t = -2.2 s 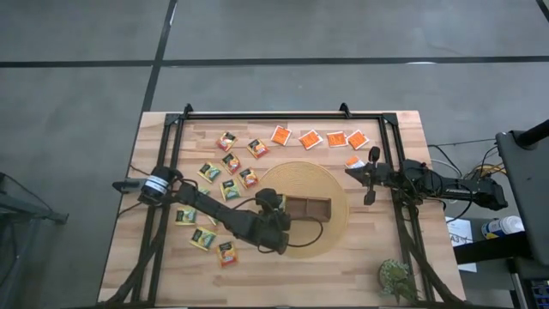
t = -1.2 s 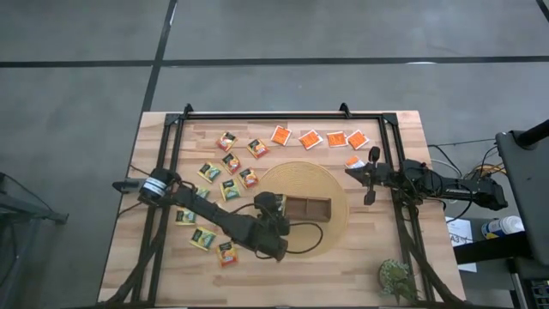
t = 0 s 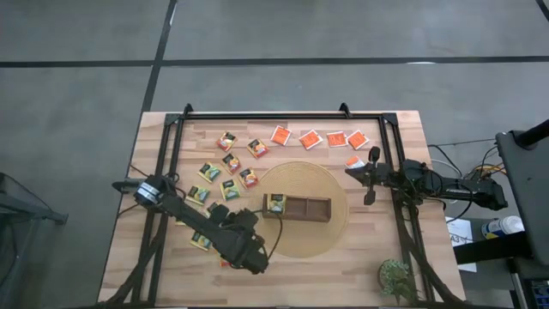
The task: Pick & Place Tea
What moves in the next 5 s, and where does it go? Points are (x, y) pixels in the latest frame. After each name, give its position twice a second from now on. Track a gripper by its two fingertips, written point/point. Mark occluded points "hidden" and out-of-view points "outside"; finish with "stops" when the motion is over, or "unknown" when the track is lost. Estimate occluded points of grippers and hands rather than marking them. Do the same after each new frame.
green and yellow tea packet: (202, 239) (202, 239) hidden hidden hidden hidden (218, 223) (235, 214) (262, 198) (274, 200) (277, 198)
robot's left gripper: (239, 216)/(246, 221) (224, 222)/(231, 226) (219, 232)/(226, 235) (212, 239)/(220, 242) (206, 242)/(214, 244) (207, 242)/(212, 243) (216, 237)/(217, 237) (243, 216)/(244, 216) (265, 206)/(266, 207) (277, 206)/(277, 207) (278, 204)/(279, 204)

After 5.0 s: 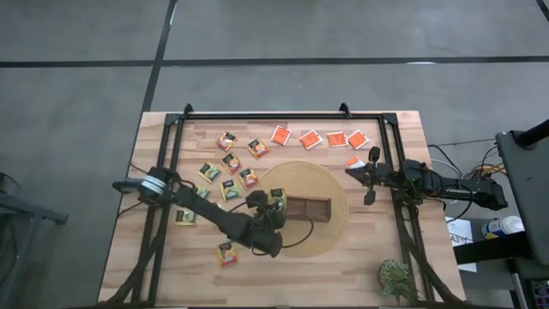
robot's left gripper: (278, 204)/(279, 204) (276, 203)/(276, 204) (274, 204)/(275, 205) (275, 205)/(277, 211) (277, 209)/(279, 216) (276, 204)/(278, 210) (274, 204)/(276, 211) (274, 206)/(276, 213) (276, 206)/(279, 213) (273, 206)/(275, 213) (278, 207)/(280, 214)

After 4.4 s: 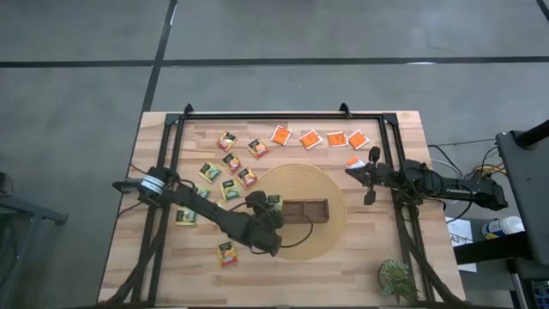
robot's left gripper: (273, 206)/(275, 213) (278, 207)/(280, 214) (271, 201)/(274, 208) (272, 197)/(275, 205) (262, 190)/(265, 197) (264, 185)/(267, 191) (265, 181)/(268, 187) (266, 183)/(269, 189) (269, 184)/(271, 190) (269, 189)/(272, 195) (278, 196)/(280, 202)

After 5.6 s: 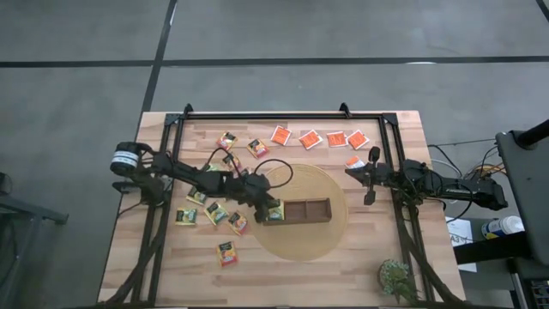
robot's left gripper: (275, 198)/(277, 204) (279, 203)/(279, 203) (283, 209)/(283, 209) (279, 212)/(279, 212) (278, 211)/(279, 217) (275, 200)/(277, 210) (247, 203)/(251, 211) (228, 205)/(233, 212) (217, 208)/(222, 215) (221, 215)/(225, 222) (224, 218)/(228, 226)

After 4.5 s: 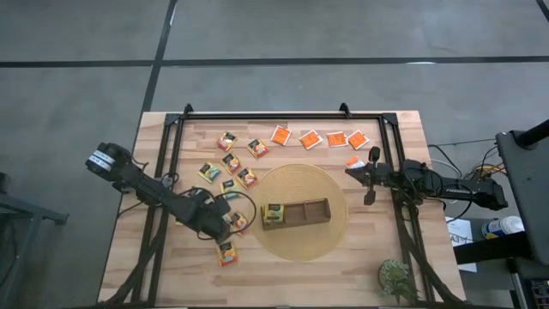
green and yellow tea packet: (221, 215) (223, 217) (226, 218) (226, 219) (228, 220) (231, 222) (232, 222) (239, 218) (255, 214) (267, 214) (276, 217)
robot's left gripper: (221, 215)/(225, 222) (224, 218)/(228, 226) (222, 220)/(226, 227) (224, 221)/(228, 228) (230, 224)/(233, 231) (231, 225)/(234, 232) (233, 229)/(233, 229) (247, 219)/(247, 219) (263, 215)/(263, 215) (268, 214)/(268, 214) (276, 224)/(276, 224)

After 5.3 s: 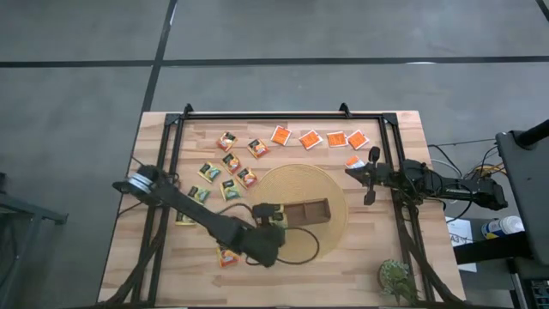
green and yellow tea packet: (279, 220) (278, 218) (274, 209) (274, 209) (277, 211) (276, 215) stops
robot's left gripper: (282, 228)/(282, 228) (281, 223)/(281, 223) (275, 213)/(275, 213) (277, 213)/(277, 215) (282, 212)/(282, 220) (281, 214)/(282, 225) (281, 209)/(282, 219) (277, 208)/(278, 218) (275, 212)/(275, 220) (276, 210)/(276, 218) (261, 203)/(262, 211)

